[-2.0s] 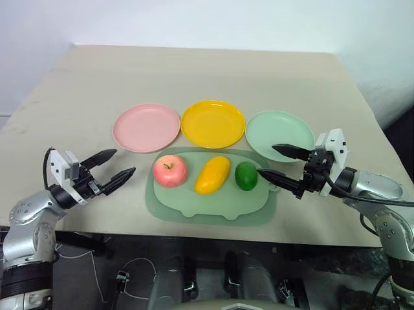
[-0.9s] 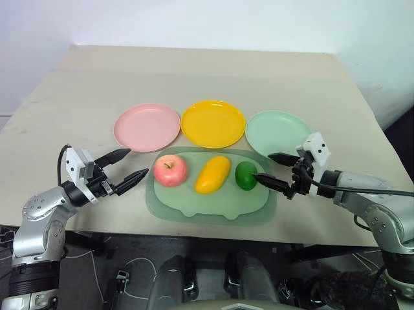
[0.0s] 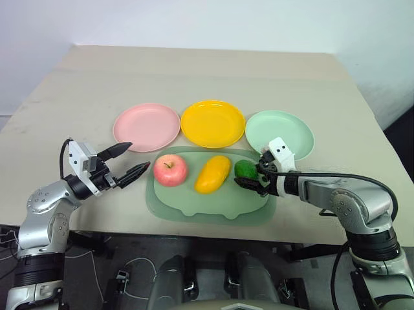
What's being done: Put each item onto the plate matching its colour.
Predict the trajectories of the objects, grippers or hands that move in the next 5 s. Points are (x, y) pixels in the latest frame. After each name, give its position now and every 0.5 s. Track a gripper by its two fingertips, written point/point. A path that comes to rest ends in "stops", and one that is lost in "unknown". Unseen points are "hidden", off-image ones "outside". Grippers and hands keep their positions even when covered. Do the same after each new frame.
green lime: (246, 172) (266, 138) (276, 136) (276, 136) (276, 136) (272, 133) (271, 133) (271, 133) hidden hidden hidden
yellow mango: (212, 175) (212, 175) (212, 175) (212, 175) (212, 175) (208, 174) (207, 173) (210, 164) (214, 131) (206, 125) (199, 123)
pink apple: (170, 171) (170, 171) (170, 171) (170, 171) (170, 171) (165, 171) (164, 171) stops
left gripper: (133, 143)/(150, 162) (130, 144)/(149, 163) (126, 148)/(146, 167) (123, 148)/(143, 167) (124, 144)/(143, 163) (128, 143)/(147, 162) (129, 143)/(148, 162) (129, 145)/(148, 164) (128, 149)/(147, 168) (130, 152)/(147, 174) (133, 154)/(149, 177)
right gripper: (248, 164)/(234, 180) (267, 132)/(253, 145) (276, 127)/(265, 141) (295, 116)/(273, 134) (247, 143)/(228, 152) (227, 158)/(214, 162) (213, 165)/(198, 171) (214, 158)/(197, 169) (220, 127)/(204, 137) (212, 121)/(198, 131) (203, 108)/(188, 130)

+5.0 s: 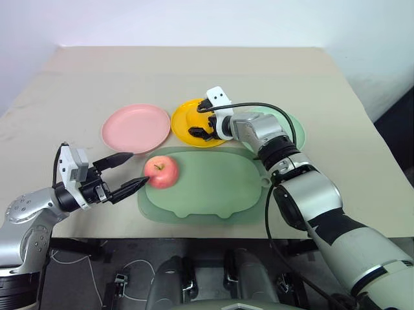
green lime: hidden (266, 133) (271, 133) (273, 134) stops
yellow mango: (199, 123) (197, 123) (202, 123) (205, 124) stops
pink apple: (161, 172) (159, 172) (164, 171) (170, 168) (176, 164) (189, 161) (193, 163) (186, 183) stops
left gripper: (133, 154)/(149, 177) (135, 152)/(151, 175) (136, 152)/(151, 175) (149, 152)/(163, 174) (161, 151)/(175, 174) (172, 153)/(183, 173) (182, 151)/(188, 162) (188, 137)/(199, 163) (188, 148)/(197, 174) (189, 157)/(196, 185) (189, 164)/(195, 189)
right gripper: (203, 108)/(188, 130) (223, 103)/(203, 117) (235, 135)/(220, 154) (238, 136)/(222, 157) (240, 136)/(224, 160) (242, 136)/(226, 160) (243, 136)/(226, 160) (245, 139)/(228, 163) (246, 141)/(230, 165) (248, 143)/(231, 167) (249, 144)/(232, 168)

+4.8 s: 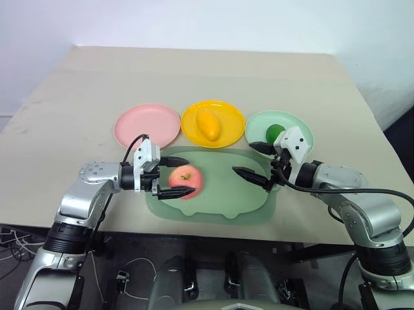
pink apple: (186, 181) (185, 185) (184, 182) (184, 179) (184, 179) (185, 181) (186, 184) (188, 185) (188, 185) (184, 167) (144, 127)
left gripper: (190, 162)/(196, 189) (189, 167)/(193, 190) (176, 162)/(182, 185) (166, 159)/(173, 183) (185, 160)/(191, 185) (190, 159)/(196, 185) (190, 158)/(195, 185) (188, 166)/(191, 194) (188, 167)/(191, 192) (182, 150)/(190, 172) (138, 115)/(154, 127)

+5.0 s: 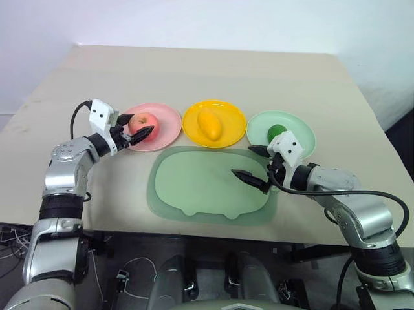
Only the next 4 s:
pink apple: (144, 127) (142, 121) (136, 116) (137, 117) (139, 119) (142, 120) (140, 121) (138, 122) (136, 123)
left gripper: (138, 115)/(154, 127) (136, 110)/(154, 119) (127, 105)/(148, 116) (129, 107)/(149, 117) (131, 108)/(151, 118) (135, 110)/(155, 118) (130, 107)/(152, 116) (126, 105)/(149, 115) (116, 110)/(141, 123)

